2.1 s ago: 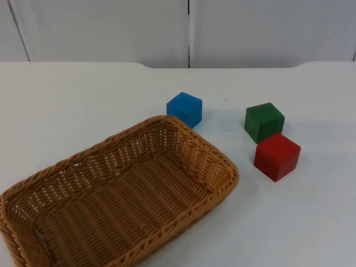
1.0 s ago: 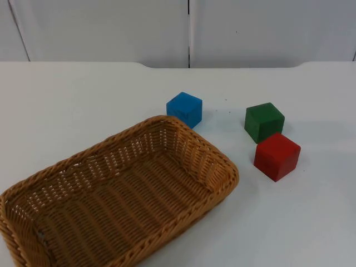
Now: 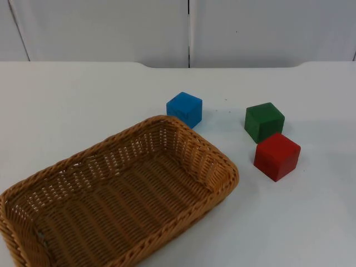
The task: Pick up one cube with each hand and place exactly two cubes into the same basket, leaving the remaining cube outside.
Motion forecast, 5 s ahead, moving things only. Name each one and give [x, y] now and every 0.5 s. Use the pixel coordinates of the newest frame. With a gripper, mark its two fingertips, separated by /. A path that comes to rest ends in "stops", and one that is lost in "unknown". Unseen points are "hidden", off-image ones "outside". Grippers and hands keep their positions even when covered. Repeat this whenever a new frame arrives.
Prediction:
robot's left gripper: outside outside outside outside outside [3, 8]/[54, 5] [92, 41]/[133, 47] [132, 59]/[168, 67] [168, 79]/[201, 91] [174, 95]/[206, 107] [174, 103]/[206, 114]
robot's right gripper: outside outside outside outside [350, 100]/outside [300, 134]/[344, 118] [284, 147]/[325, 131] [273, 147]/[313, 130] [266, 171]/[304, 154] [261, 162]/[299, 145] [259, 172]/[296, 156]

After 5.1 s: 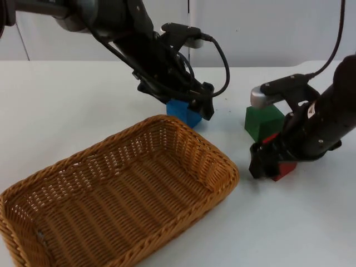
blue cube: [184, 110] [184, 110] [185, 111] [187, 93] [189, 44] [180, 15] [161, 25] [124, 40] [67, 69] [44, 118] [34, 151]
red cube: [277, 156] [277, 156] [278, 156] [286, 144] [308, 100] [324, 59] [324, 57] [316, 57] [283, 65] [209, 90] [186, 105]
robot's left gripper: [175, 104]/[207, 115] [175, 108]/[207, 120] [175, 113]/[205, 124] [183, 103]/[200, 109] [186, 43]/[205, 48] [174, 8]/[196, 12] [156, 28]/[178, 34] [118, 37]/[141, 44] [62, 68]/[88, 75] [36, 119]/[65, 126] [22, 159]/[53, 164]
robot's right gripper: [259, 171]/[293, 157] [259, 167]/[289, 154] [262, 165]/[286, 156] [267, 154]/[288, 146] [289, 103]/[313, 95] [305, 64]/[330, 56] [305, 64]/[330, 57] [303, 64]/[329, 56] [264, 67]/[288, 57] [190, 96]/[212, 84] [165, 120]/[187, 105]

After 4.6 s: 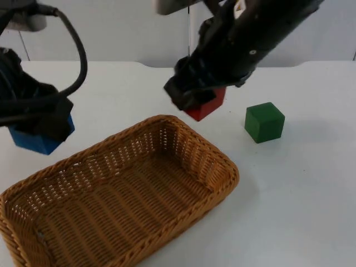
blue cube: [42, 126] [32, 157] [37, 175] [55, 185] [57, 212] [58, 223] [64, 226] [68, 229] stops
red cube: [200, 95] [183, 107] [172, 128] [170, 146] [167, 142] [170, 163] stops
robot's left gripper: [33, 130]/[62, 136] [19, 169]/[51, 172] [18, 179]/[50, 182] [46, 182]/[76, 188] [47, 214]/[76, 221] [47, 222]/[76, 230] [41, 221]/[83, 233] [39, 161]/[86, 168] outside/[6, 4] outside outside
robot's right gripper: [177, 104]/[199, 90] [162, 118]/[184, 103] [154, 139]/[176, 126] [154, 154]/[175, 141] [150, 148]/[171, 135] [153, 169]/[173, 155] [151, 176]/[178, 157] [145, 96]/[178, 79] outside outside outside

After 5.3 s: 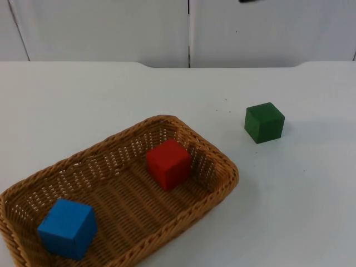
robot's right gripper: outside [347, 15]/outside outside outside outside outside outside outside outside outside outside

